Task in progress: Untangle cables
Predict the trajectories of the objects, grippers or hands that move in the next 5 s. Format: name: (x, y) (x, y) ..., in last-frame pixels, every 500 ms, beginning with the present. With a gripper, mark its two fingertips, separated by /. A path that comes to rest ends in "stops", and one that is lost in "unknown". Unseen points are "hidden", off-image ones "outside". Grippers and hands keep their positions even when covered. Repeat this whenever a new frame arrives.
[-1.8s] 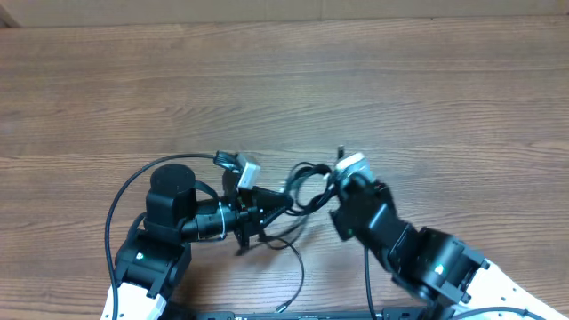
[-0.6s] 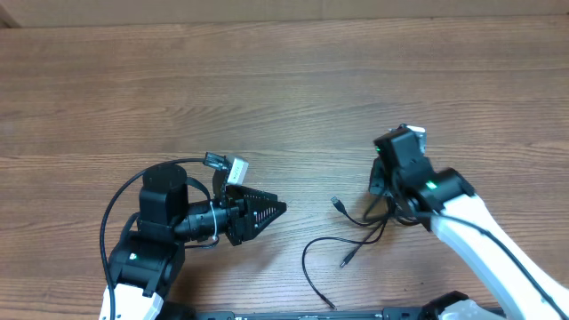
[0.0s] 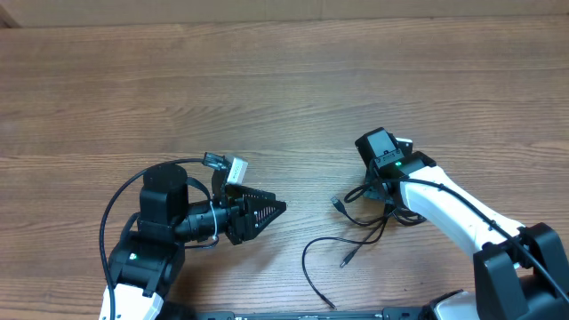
tangled black cables: (382, 215) (376, 213) (358, 211) (341, 208) (340, 207) (340, 207) (327, 204) (307, 199) (310, 201) (306, 205) (301, 209)
robot's left gripper: (275, 198)/(284, 205) (275, 199)/(284, 206) (274, 198)/(283, 205) (273, 197)/(282, 203) (262, 194)/(277, 199) (261, 195)/(276, 196) (261, 197)/(275, 197) (267, 201)/(279, 206) (273, 203)/(283, 208) (275, 200)/(285, 206) (270, 195)/(280, 196)
robot's right gripper: (383, 187)/(397, 189) (379, 190)/(397, 193) (332, 191)/(345, 192) (301, 202)/(310, 200) (365, 178)/(395, 182) (367, 191)/(384, 193) (356, 200)/(356, 200) (332, 181)/(332, 181) (336, 187)/(336, 187) (339, 186)/(339, 186) (325, 196)/(325, 196)

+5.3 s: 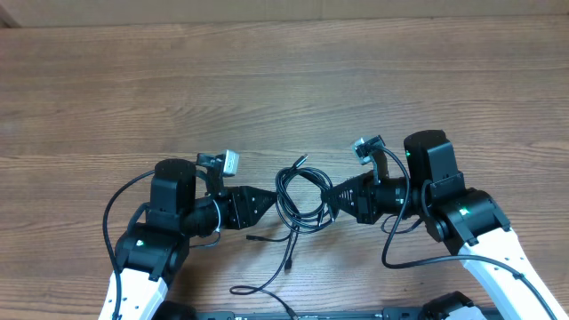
tangled black cables: (299, 210) (299, 210) (301, 209) (302, 209) (302, 210) (301, 212) (305, 208) (303, 197) (305, 202) stops
robot's left gripper: (264, 196)/(275, 196) (263, 194)/(275, 193) (275, 193)/(287, 194) (280, 194)/(291, 193) (263, 198)/(275, 196) (261, 198)/(275, 196) (274, 197)/(286, 194) (292, 190)/(306, 189) (280, 197)/(295, 194) (263, 198)/(279, 196) (259, 200)/(274, 195)

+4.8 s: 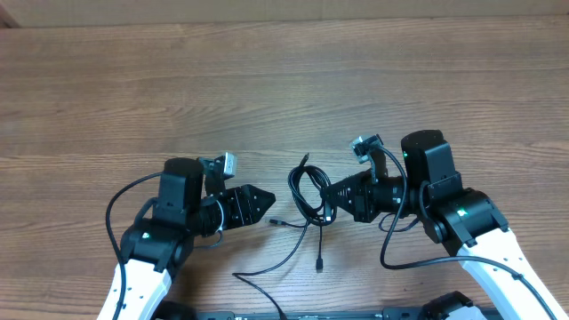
robot's left gripper: (258, 202)/(274, 198) (275, 196)/(290, 192) (279, 198)/(294, 192) (284, 194)/(299, 188) (290, 196)/(305, 190) (300, 188)/(315, 185) (301, 189)/(316, 185) (301, 188)/(308, 186) (303, 186)/(304, 186) (300, 184)/(300, 184) (297, 187)/(297, 187)
robot's right gripper: (324, 193)/(324, 193) (322, 187)/(322, 187) (321, 188)/(321, 188) (316, 192)/(316, 192) (315, 191)/(315, 191) (315, 196)/(315, 196) (316, 202)/(316, 202) (318, 201)/(318, 201) (325, 201)/(325, 201) (347, 191)/(347, 191) (336, 198)/(346, 194)

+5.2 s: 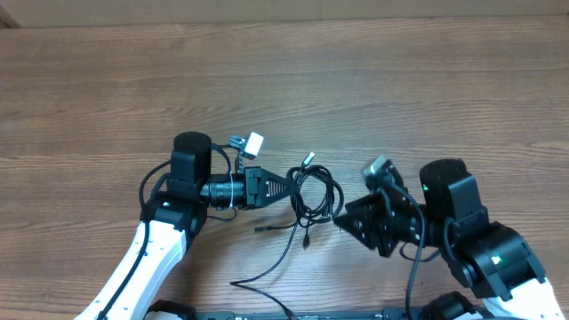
tangled black cables: (309, 204) (308, 211) (308, 211) (308, 211) (307, 212) (306, 217) (301, 219) (281, 210) stops
robot's left gripper: (297, 188)/(297, 188) (296, 194)/(296, 194) (296, 193)/(296, 193) (296, 194)/(296, 194) (296, 193)/(296, 193) (296, 194)/(296, 194) (293, 195)/(298, 190) (290, 193)/(299, 187) (285, 195)/(297, 188) (257, 205)/(270, 198) (233, 209)/(249, 198)
robot's right gripper: (337, 219)/(346, 209) (317, 231)/(324, 210) (309, 227)/(311, 211) (304, 219)/(306, 204) (301, 217)/(301, 208) (298, 217)/(298, 214) (297, 213)/(297, 213) (296, 201)/(296, 201) (308, 195)/(313, 191) (320, 183)/(338, 180) (289, 187)/(298, 184)

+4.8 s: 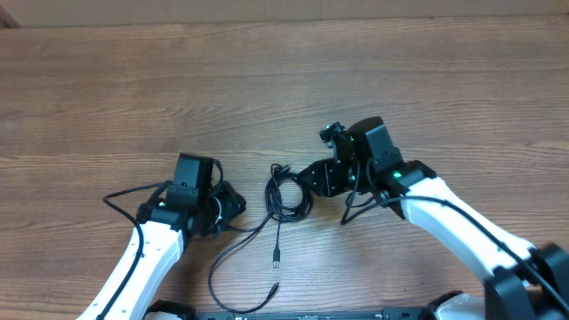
tangled black cables: (279, 208) (279, 208) (279, 208) (280, 207) (280, 207) (282, 204) (287, 198) (303, 193) (310, 191) (307, 193) (293, 196)
robot's left gripper: (231, 211)/(244, 200) (229, 209)/(246, 197) (228, 209)/(247, 196) (227, 210)/(247, 196) (227, 210)/(247, 196) (225, 213)/(254, 193) (252, 195)/(280, 185) (263, 197)/(288, 192) (277, 192)/(302, 186) (277, 191)/(303, 183) (287, 189)/(288, 188)
robot's right gripper: (300, 178)/(311, 174) (278, 197)/(286, 193) (279, 190)/(285, 187) (279, 192)/(282, 191) (281, 191)/(285, 190) (283, 191)/(283, 191) (284, 173)/(284, 173) (314, 169)/(315, 169) (316, 167)/(316, 167) (310, 171)/(310, 171) (299, 179)/(299, 179)

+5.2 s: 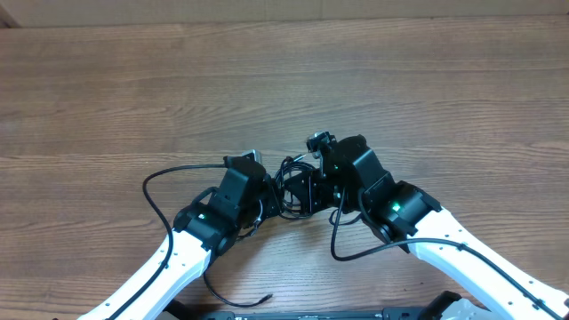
tangled black cables: (286, 197) (281, 197) (299, 204) (299, 204) (298, 212) (295, 214) (296, 212) stops
robot's left gripper: (278, 192)/(279, 192) (275, 191)/(275, 191) (294, 193)/(294, 193) (297, 192)/(297, 192) (297, 196)/(297, 197) (293, 197)/(294, 197) (277, 193)/(277, 193) (290, 191)/(290, 191) (296, 194)/(296, 194) stops
robot's right gripper: (289, 184)/(289, 184) (339, 156)/(339, 156) (318, 190)/(341, 192) (302, 185)/(321, 190) (305, 187)/(313, 190) (320, 194)/(320, 194) (380, 172)/(381, 173) (329, 186)/(342, 191) (299, 187)/(310, 190) (307, 193)/(315, 196) (302, 192)/(310, 195)

